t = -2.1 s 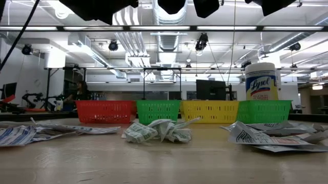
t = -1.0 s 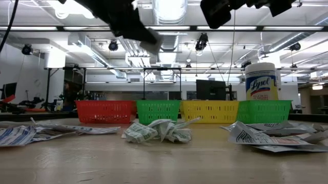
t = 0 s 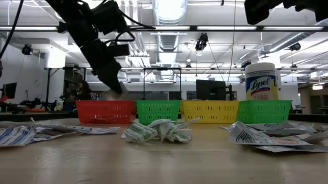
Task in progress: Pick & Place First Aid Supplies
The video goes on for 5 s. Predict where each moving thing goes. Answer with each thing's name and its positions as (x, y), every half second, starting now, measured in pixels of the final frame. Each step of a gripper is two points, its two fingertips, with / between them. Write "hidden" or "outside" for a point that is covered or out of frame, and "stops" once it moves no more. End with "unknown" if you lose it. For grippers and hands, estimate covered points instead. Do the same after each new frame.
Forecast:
small white wipe packet: (116, 92) (110, 101) (109, 105) (111, 106) (112, 110) (111, 114) stops
robot's left gripper: (120, 93)/(120, 93) (113, 101)/(113, 101) (111, 105)/(112, 105) (112, 103)/(113, 105) (111, 96)/(112, 99) (111, 94)/(111, 98) (115, 85)/(115, 89) (106, 73)/(107, 75) (102, 56)/(101, 54) (95, 62)/(93, 58) (91, 56)/(88, 52)
robot's right gripper: outside outside outside outside outside outside outside outside (272, 5)/(272, 5) (270, 42)/(270, 43) (287, 73)/(287, 73)

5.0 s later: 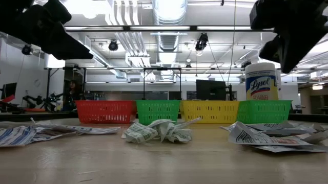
small white wipe packet: (299, 126) (299, 126) (299, 126) (299, 126) (299, 126) (299, 126) (299, 126) (299, 126) (299, 125) (298, 124) (255, 99)
robot's left gripper: (91, 56)/(88, 52) (89, 57)/(87, 53) (89, 62)/(85, 58) (89, 58)/(85, 54) (89, 59)/(84, 55) (88, 59)/(83, 54) stops
robot's right gripper: (287, 73)/(287, 73) (315, 85)/(315, 85) (318, 87)/(317, 88) (305, 94)/(309, 96) (308, 118)/(314, 116) (296, 119)/(301, 118) (295, 130)/(300, 129) (298, 131)/(301, 130) (298, 127)/(298, 127) (294, 122)/(294, 122) (258, 102)/(258, 102)

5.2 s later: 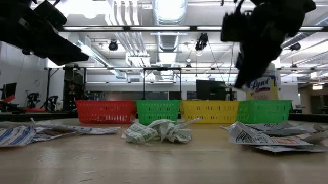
small white wipe packet: (237, 88) (196, 48) (184, 37) (182, 33) (181, 27) (181, 25) (182, 23) (182, 23) (182, 22) (181, 21) (178, 28)
robot's left gripper: (87, 57)/(81, 51) (90, 46)/(83, 38) (100, 40)/(94, 30) (111, 34)/(107, 25) (132, 29)/(131, 20) (155, 22)/(157, 14) (171, 24)/(175, 16) (174, 23)/(178, 14) (176, 22)/(178, 16) (178, 18)/(178, 18) (173, 31)/(173, 31)
robot's right gripper: (235, 87)/(235, 87) (191, 42)/(191, 42) (185, 41)/(185, 41) (188, 33)/(188, 33) (186, 26)/(186, 26) (186, 24)/(186, 24) (185, 23)/(186, 23) (185, 23)/(185, 23) (185, 22)/(185, 22) (184, 21)/(184, 21) (182, 22)/(182, 22)

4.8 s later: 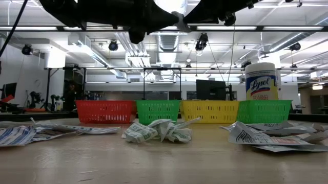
small white wipe packet: (181, 22) (173, 36) (147, 56) (117, 82) (112, 95) (109, 104) (109, 108) (110, 110) stops
robot's left gripper: (177, 22)/(177, 22) (167, 38)/(167, 38) (140, 56)/(140, 56) (113, 80)/(113, 80) (108, 93)/(108, 93) (106, 102)/(106, 102) (108, 107)/(108, 107) (105, 107)/(111, 105) (110, 82)/(116, 78) (115, 67)/(117, 62) (129, 54)/(128, 49)
robot's right gripper: (184, 22)/(184, 22) (183, 31)/(184, 31) (191, 39)/(193, 39) (201, 49)/(201, 48) (209, 37)/(209, 37) (211, 37)/(211, 37) (214, 35)/(213, 35) (214, 34)/(214, 34) (217, 39)/(217, 40) (235, 49)/(232, 51) (285, 76)/(281, 79)

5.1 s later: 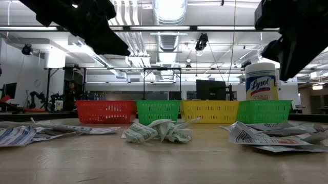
robot's left gripper: (129, 54)/(128, 49) (121, 56)/(119, 51) (107, 50)/(104, 44) (103, 53)/(99, 47) stops
robot's right gripper: (289, 78)/(285, 80) (303, 81)/(297, 85) (311, 81)/(304, 88) (321, 91)/(314, 97) (324, 100)/(318, 106) outside outside/(326, 113) outside/(322, 121) outside/(320, 133) (324, 131)/(323, 131) (323, 130)/(323, 130)

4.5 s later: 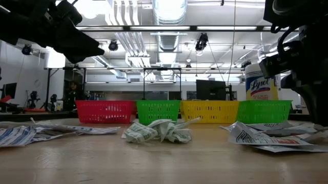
creased white wipe packet: (314, 129) (312, 129) (310, 128) (310, 128) (310, 128) (310, 129) (308, 128) (303, 125) (237, 77) (192, 36) (179, 26)
robot's left gripper: (103, 52)/(99, 45) (103, 52)/(99, 45) (103, 52)/(99, 45) (105, 54)/(101, 46) (105, 53)/(101, 46) (106, 53)/(102, 46) (105, 53)/(102, 46) (106, 52)/(102, 45) (117, 39)/(112, 30) (132, 33)/(128, 23) (161, 31)/(160, 22)
robot's right gripper: (324, 131)/(323, 131) (322, 130)/(322, 130) (309, 113)/(309, 113) (307, 108)/(307, 108) (316, 117)/(307, 116) (319, 138)/(306, 133) (316, 135)/(313, 134) (300, 124)/(300, 124) (238, 84)/(238, 84) (190, 29)/(190, 29) (181, 25)/(181, 25)

